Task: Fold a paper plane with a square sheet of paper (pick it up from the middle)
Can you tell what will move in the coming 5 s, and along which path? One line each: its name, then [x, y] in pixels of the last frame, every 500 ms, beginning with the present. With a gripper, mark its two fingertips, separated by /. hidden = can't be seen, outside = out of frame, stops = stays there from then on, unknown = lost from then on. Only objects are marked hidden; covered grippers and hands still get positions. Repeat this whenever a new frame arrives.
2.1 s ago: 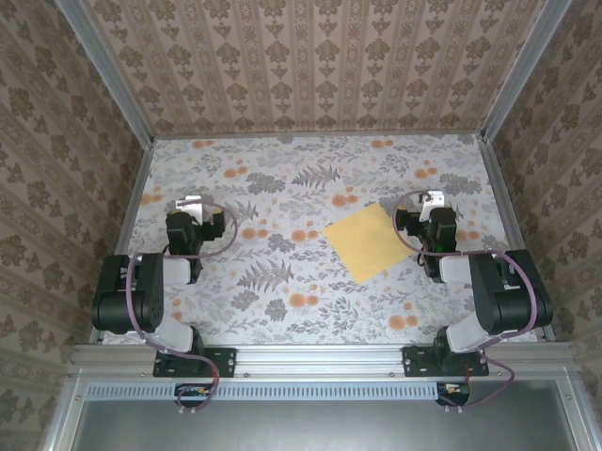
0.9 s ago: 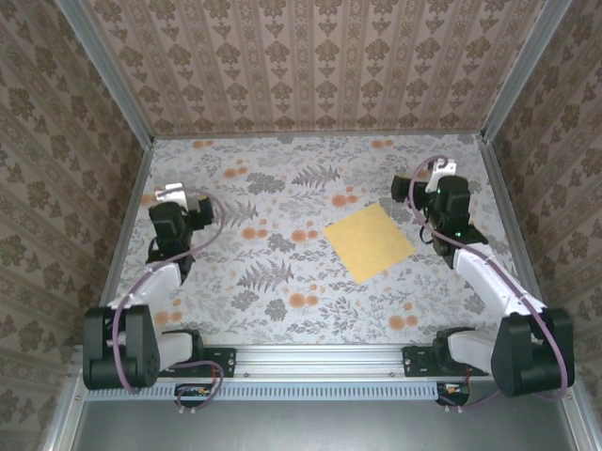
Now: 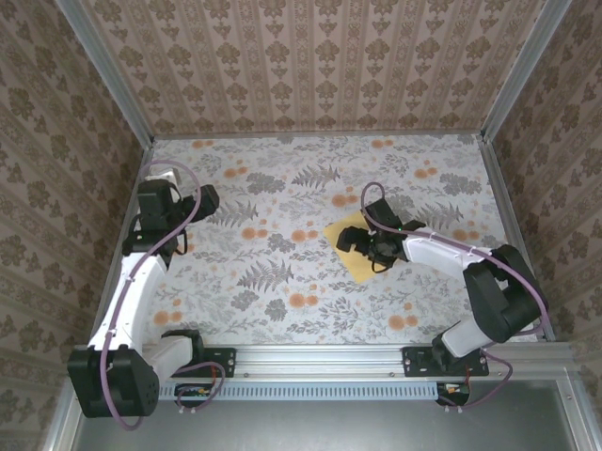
yellow paper sheet: [370, 241] [345, 244] [315, 257] [309, 259] [309, 259] [309, 259] [309, 259] [309, 259] [309, 259] [303, 252] [296, 244]
robot's left gripper: [177, 204]/[209, 192] [181, 208]/[212, 195] [183, 209]/[214, 197] [182, 210]/[212, 198] [183, 212]/[213, 199] [183, 212]/[213, 199] [183, 213]/[213, 200] [191, 229]/[219, 214] [212, 242]/[237, 225] [220, 248]/[241, 231] [240, 244]/[255, 231]
robot's right gripper: [343, 245]/[372, 256] [317, 256]/[346, 266] [281, 262]/[313, 262] [287, 264]/[314, 247] [296, 263]/[321, 246] [296, 264]/[320, 248] [299, 261]/[319, 249] [296, 258]/[322, 245] [292, 256]/[317, 244] [299, 253]/[311, 247] [291, 228]/[298, 230]

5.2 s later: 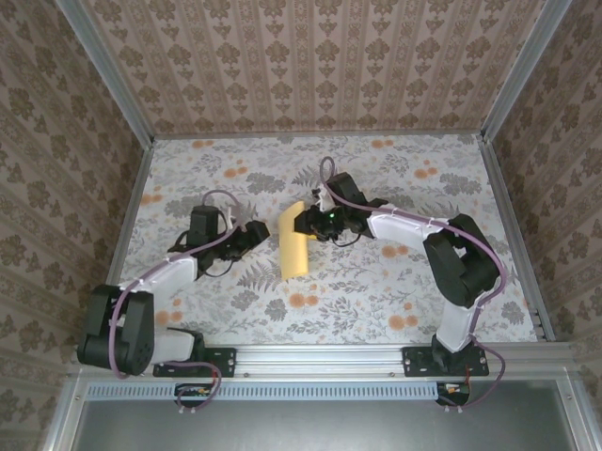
yellow paper sheet: [293, 241] [298, 247] [302, 252] [301, 251] [301, 250] [301, 250] [304, 252] [311, 251] [320, 248] [331, 246] [340, 246]
robot's left gripper: [254, 244]/[268, 233] [272, 251]/[286, 241] [278, 253]/[288, 243] [282, 252]/[291, 243] [283, 251]/[292, 242] [287, 246]/[293, 239] [289, 244]/[291, 242] [295, 245]/[296, 245] [300, 246]/[300, 246] [314, 235]/[315, 235] [326, 240]/[326, 240]
robot's right gripper: [293, 230]/[300, 234] [302, 243]/[312, 248] [304, 241]/[316, 248] [304, 242]/[315, 248] [302, 238]/[310, 244] [304, 240]/[313, 246] [304, 241]/[314, 247] [310, 233]/[330, 241] [325, 238]/[349, 245] [329, 240]/[351, 246] [338, 240]/[358, 245]

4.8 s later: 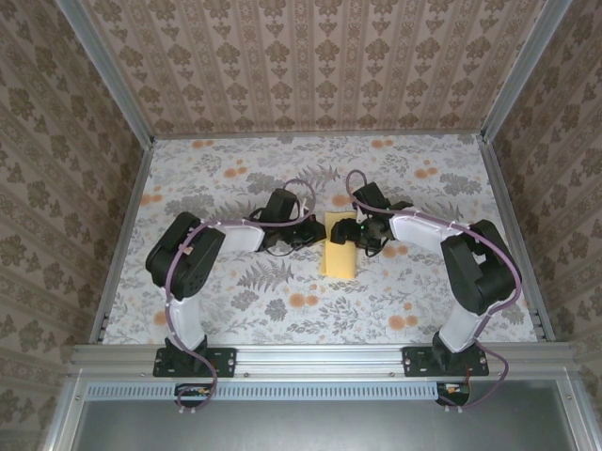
yellow paper sheet: [340, 245] [340, 247] [335, 246] [331, 245] [330, 237] [316, 239] [309, 240] [309, 241] [312, 244] [319, 250] [325, 256]
robot's left gripper: [327, 236]/[327, 236] [324, 242]/[324, 242] [302, 235]/[310, 231] [285, 239]/[293, 235] [287, 239]/[294, 235] [282, 241]/[291, 232] [290, 237]/[298, 225] [292, 233]/[295, 227] [293, 231]/[293, 231] [299, 236]/[300, 236] [310, 243]/[310, 243]
robot's right gripper: [335, 240]/[357, 245] [341, 245]/[358, 249] [344, 246]/[357, 250] [322, 252]/[333, 253] [326, 243]/[334, 243] [308, 246]/[316, 249] [301, 244]/[307, 248] [302, 245]/[309, 250] [306, 249]/[319, 257] [317, 248]/[343, 254] [327, 252]/[346, 255]

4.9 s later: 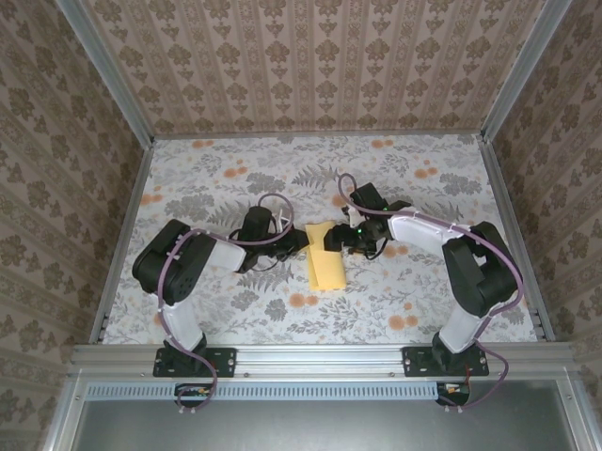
robot's left gripper: [311, 241]/[311, 241] [308, 243]/[308, 243] [294, 240]/[304, 235] [283, 235]/[296, 229] [291, 236]/[304, 231] [293, 238]/[305, 234] [305, 239]/[313, 236] [288, 235]/[296, 232] [291, 233]/[299, 230] [307, 239]/[313, 237] [318, 246]/[319, 246]
robot's right gripper: [327, 249]/[348, 252] [330, 257]/[343, 259] [334, 257]/[344, 260] stops

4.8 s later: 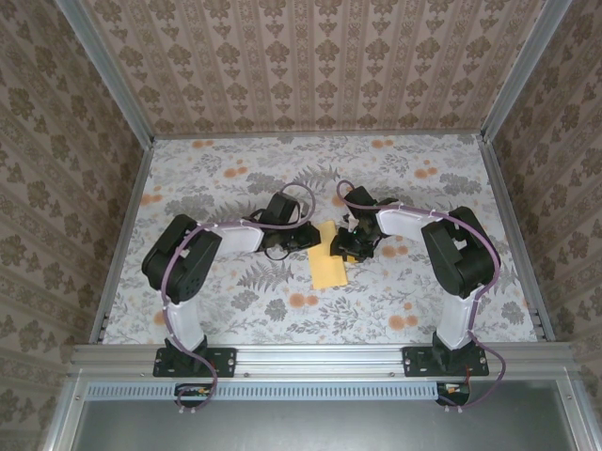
robot's right gripper: [336, 259]/[346, 262] [335, 258]/[346, 262] [343, 239]/[354, 242] [325, 245]/[326, 246] [329, 249]/[329, 250] [344, 247]/[345, 247] [326, 241]/[326, 242] [345, 236]/[346, 236] [324, 235]/[324, 235] [345, 220]/[345, 220] [326, 227]/[326, 228]

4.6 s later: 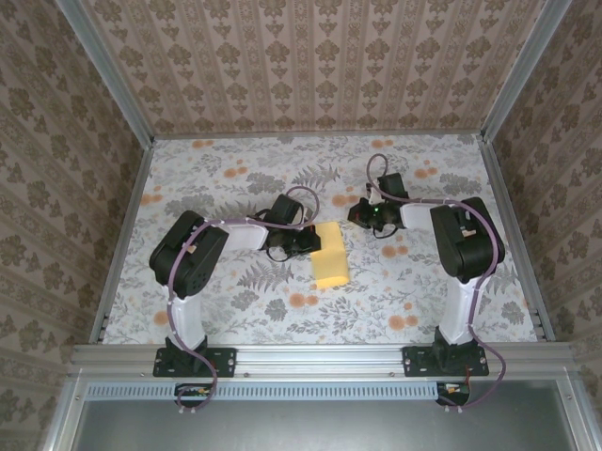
yellow paper sheet: [328, 255] [327, 255] [327, 256] [326, 256] [326, 256] [326, 256] [323, 257] [304, 261] stops
robot's left gripper: [318, 251]/[318, 251] [318, 251]/[318, 251] [318, 250]/[318, 250] [316, 251]/[316, 251] [316, 251]/[316, 251] [315, 251]/[316, 251] [313, 252]/[314, 252] [290, 254]/[290, 254] [305, 236]/[305, 236] [307, 244]/[307, 244] [307, 244]/[307, 244]
robot's right gripper: [347, 218]/[347, 218] [329, 227]/[329, 227] [346, 220]/[346, 220] [330, 256]/[331, 257] [342, 265]/[342, 265] [330, 272]/[330, 272] [348, 289]/[348, 289] [325, 259]/[325, 259] [311, 258]/[311, 258] [311, 258]/[311, 258] [318, 277]/[319, 277]

